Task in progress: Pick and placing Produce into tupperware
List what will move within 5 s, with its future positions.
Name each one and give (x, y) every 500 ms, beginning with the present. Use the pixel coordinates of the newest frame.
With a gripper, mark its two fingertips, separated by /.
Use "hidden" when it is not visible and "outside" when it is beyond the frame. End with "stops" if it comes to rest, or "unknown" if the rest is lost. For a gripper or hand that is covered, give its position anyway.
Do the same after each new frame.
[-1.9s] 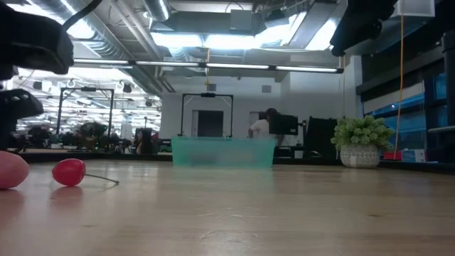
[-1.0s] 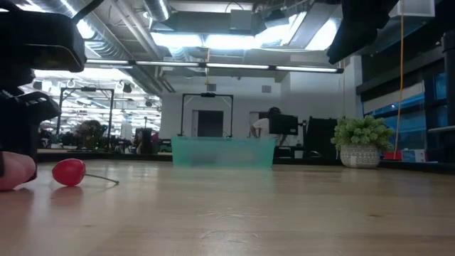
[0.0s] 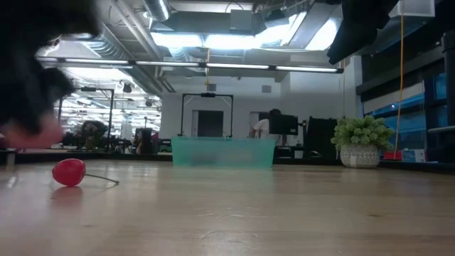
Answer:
pink oval produce: (32, 132) (218, 31) (227, 83) (210, 112) (193, 133) (214, 134) (236, 135) (234, 149) (231, 155) stops
robot's left gripper: (51, 140)/(35, 132) (224, 37)/(227, 31) (232, 86)/(236, 84) (216, 113)/(221, 111) (195, 136)/(199, 135) (211, 140)/(215, 140) (243, 136)/(247, 135) (237, 148)/(241, 146) (231, 151)/(235, 149) (231, 151)/(237, 148) (233, 150)/(240, 146)
robot's right gripper: (330, 58)/(331, 64) (330, 58)/(331, 64) (333, 62)/(332, 66) (322, 68)/(325, 67) (321, 78)/(326, 75) stops

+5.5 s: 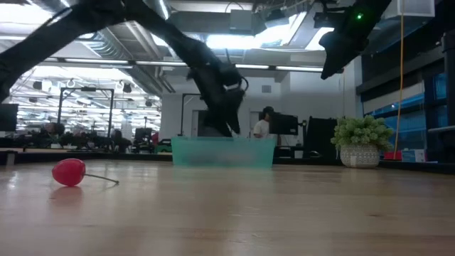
robot's left gripper: (232, 139)/(239, 134) (192, 84)/(194, 78) (144, 67)/(143, 57) (53, 97)/(39, 86) (58, 32)/(43, 25) (95, 28)/(93, 24) (106, 58)/(106, 56) (119, 58)/(119, 58) (120, 60)/(120, 60) (117, 68)/(116, 67) (116, 67)/(116, 67)
robot's right gripper: (322, 80)/(328, 77) (322, 80)/(327, 78) (322, 81)/(327, 80) (318, 79)/(323, 81) (268, 77)/(270, 85) (197, 99)/(200, 107) (132, 121)/(137, 128) (124, 126)/(130, 130) (125, 132)/(131, 136) (117, 173)/(124, 171) (98, 182)/(108, 178)

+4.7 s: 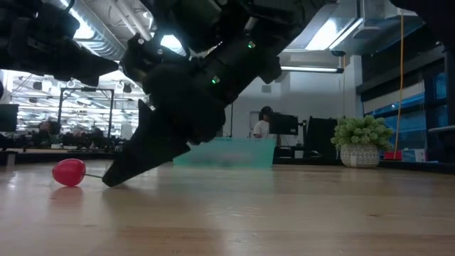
red cherry with stem: (70, 172) (70, 172) (69, 172) (79, 150) (137, 59) (184, 35) (193, 55) (210, 103) (216, 139) hidden hidden
robot's right gripper: (113, 179)/(120, 176) (96, 189)/(106, 184) (103, 191)/(107, 189) (105, 177)/(105, 177) (159, 54)/(159, 54) (197, 37)/(197, 37) (207, 44)/(207, 44) (216, 109)/(216, 109) (222, 132)/(222, 132) (227, 145)/(227, 145) (227, 147)/(228, 147)

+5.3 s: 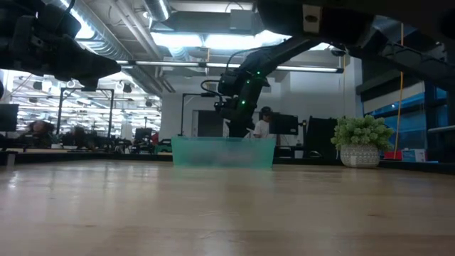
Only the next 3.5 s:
robot's right gripper: (229, 148)/(230, 149) (234, 140)/(236, 141) (234, 73)/(236, 76) (284, 14)/(285, 18) (337, 9)/(338, 17) outside (384, 3)/(372, 14) (394, 26)/(380, 37)

